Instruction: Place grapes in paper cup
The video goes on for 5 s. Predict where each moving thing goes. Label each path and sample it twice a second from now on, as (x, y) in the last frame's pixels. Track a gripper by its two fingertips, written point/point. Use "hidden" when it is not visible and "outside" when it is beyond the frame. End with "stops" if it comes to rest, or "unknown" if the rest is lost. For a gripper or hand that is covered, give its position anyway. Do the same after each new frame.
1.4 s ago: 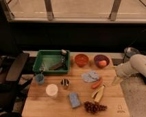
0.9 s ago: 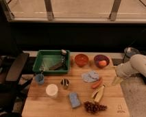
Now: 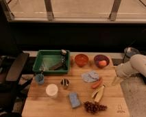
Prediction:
bunch of dark red grapes: (94, 107) (94, 107) (94, 107) (94, 107) (94, 107) (94, 107) (94, 107) (94, 108) (94, 105) (94, 99) (91, 87)
robot's right gripper: (111, 85)/(109, 69) (111, 85)/(109, 70) (111, 85)/(109, 70) (110, 87)/(106, 72) (107, 96)/(99, 80) (106, 106)/(95, 90) (104, 114)/(91, 99) (101, 115)/(90, 103) (97, 109)/(94, 106) (98, 98)/(98, 97) (95, 85)/(94, 84)

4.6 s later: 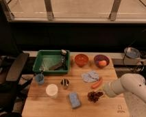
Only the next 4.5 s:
bunch of dark red grapes: (95, 96) (89, 86) (80, 80) (80, 79) (72, 76) (62, 76) (56, 81) (54, 85) (53, 87) (52, 90)
robot's right gripper: (98, 95)/(97, 94) (93, 83)/(93, 82) (83, 79)/(83, 78) (83, 79)/(83, 78) (74, 74)/(74, 73) (64, 74)/(63, 73) (59, 80)/(58, 79) (59, 86)/(52, 80) (60, 89)/(49, 80) (59, 89)/(49, 79)

